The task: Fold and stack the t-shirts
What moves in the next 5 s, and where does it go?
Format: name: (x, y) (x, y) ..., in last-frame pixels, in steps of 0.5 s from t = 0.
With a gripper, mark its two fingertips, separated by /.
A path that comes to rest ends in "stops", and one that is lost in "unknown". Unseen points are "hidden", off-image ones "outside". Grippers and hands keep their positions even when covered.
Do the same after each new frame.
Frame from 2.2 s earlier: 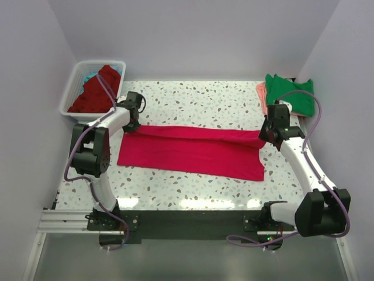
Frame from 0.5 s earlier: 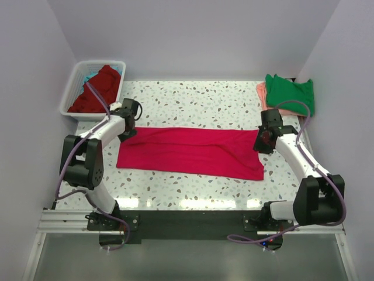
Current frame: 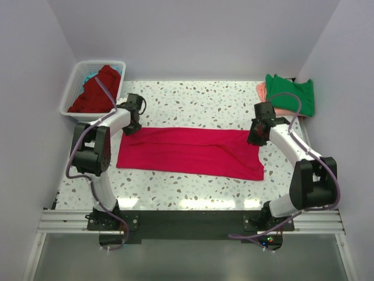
robot's right gripper: (249, 143)/(252, 144) (234, 136)/(238, 137) (227, 139)/(230, 139) (225, 139)/(225, 139) (219, 138)/(219, 138) (215, 161)/(218, 161) (226, 152)/(230, 152) (228, 141)/(232, 141) (230, 150)/(234, 150) (233, 158)/(236, 158) (231, 174)/(234, 174)

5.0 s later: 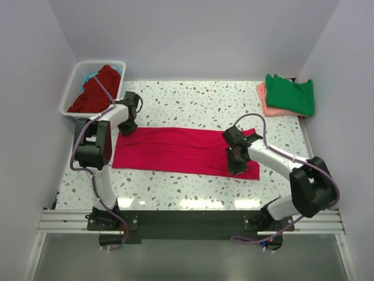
crimson t-shirt: (189, 152) (189, 152) (188, 153) (188, 154) (189, 155) (191, 155) (191, 155) (193, 155) (204, 152) stops
robot's left gripper: (124, 135)/(128, 134) (124, 135)/(128, 134) (124, 135)/(128, 134) (125, 133)/(128, 131) (127, 126)/(131, 125) (127, 125)/(131, 123) (127, 123)/(131, 121) (126, 126)/(131, 124) (127, 127)/(131, 125) (138, 131)/(143, 130) (139, 144)/(145, 143)
robot's right gripper: (231, 174)/(234, 174) (237, 158)/(240, 158) (240, 166)/(243, 167) (241, 172)/(245, 173) (251, 174)/(255, 175) (253, 157)/(257, 158) (246, 150)/(251, 152) (248, 152)/(251, 153) (261, 148)/(263, 148) (235, 127)/(238, 127) (219, 130)/(222, 130)

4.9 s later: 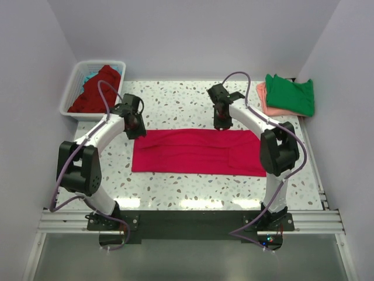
robot's left gripper: (139, 138)/(145, 137) (137, 146)/(143, 145) (136, 147)/(142, 145) (138, 148)/(139, 148) (134, 148)/(137, 147) (136, 147)/(139, 145) (139, 146)/(139, 146) (135, 146)/(135, 146) (132, 141)/(132, 141) (137, 143)/(139, 142) (137, 145)/(140, 144)
robot's right gripper: (220, 129)/(223, 129) (219, 132)/(222, 132) (219, 132)/(222, 132) (220, 132)/(222, 132) (221, 136)/(223, 136) (221, 136)/(223, 136) (222, 137)/(223, 137) (222, 137)/(223, 137) (218, 138)/(221, 138) (215, 140)/(217, 140) (215, 140)/(217, 139)

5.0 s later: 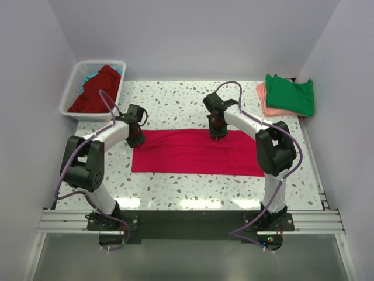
robot's left gripper: (137, 146)/(140, 144) (137, 148)/(140, 147) (138, 147)/(138, 147) (133, 144)/(133, 144) (132, 141)/(132, 141) (133, 141)/(133, 141) (133, 142)/(133, 142) (132, 142)/(132, 142) (132, 142)/(132, 142) (131, 143)/(131, 143) (131, 147)/(131, 147)
robot's right gripper: (215, 140)/(217, 139) (215, 140)/(217, 140) (215, 140)/(217, 140) (215, 140)/(217, 140) (216, 144)/(218, 144) (210, 145)/(213, 145) stops

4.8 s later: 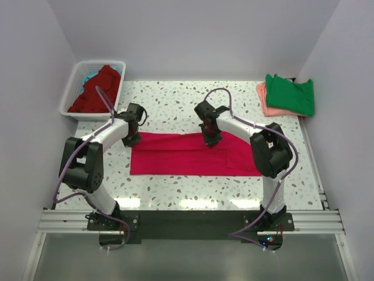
crimson t-shirt: (203, 154) (204, 156) (204, 156) (204, 156) (204, 156) (203, 153) (203, 149) (203, 147) stops
robot's left gripper: (131, 146)/(131, 146) (131, 151)/(131, 151) (130, 146)/(134, 144) (136, 136)/(141, 134) (139, 140)/(143, 138) (138, 133)/(142, 131) (137, 130)/(140, 129) (138, 126)/(142, 124) (138, 120)/(144, 119) (142, 126)/(149, 125) (142, 130)/(149, 129)
robot's right gripper: (211, 147)/(211, 147) (212, 152)/(212, 152) (212, 150)/(213, 150) (214, 143)/(216, 143) (224, 138)/(226, 138) (224, 139)/(226, 139) (227, 134)/(228, 134) (228, 135)/(229, 135) (237, 129)/(243, 131) (242, 140)/(251, 144) (247, 147)/(255, 151)

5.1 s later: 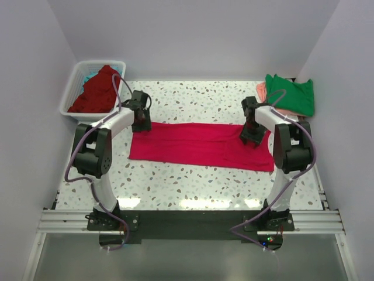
crimson t-shirt: (203, 145) (201, 135) (199, 131) (197, 130) (195, 130) (195, 131) (195, 131) (195, 131) (195, 131) (195, 132) (197, 136)
robot's left gripper: (142, 132)/(149, 131) (138, 131)/(145, 130) (140, 142)/(147, 141) (143, 148)/(150, 148) (143, 161)/(150, 161) (140, 152)/(147, 151) (134, 126)/(142, 124) (136, 115)/(143, 112) (137, 117)/(144, 115) (138, 116)/(145, 114) (144, 117)/(150, 115)
robot's right gripper: (246, 144)/(255, 147) (241, 127)/(249, 129) (237, 118)/(245, 121) (233, 112)/(241, 114) (229, 109)/(237, 110) (225, 107)/(233, 108) (187, 112)/(197, 110) (170, 147)/(179, 143) (159, 164)/(166, 158) (164, 170)/(171, 164) (179, 184)/(184, 178)

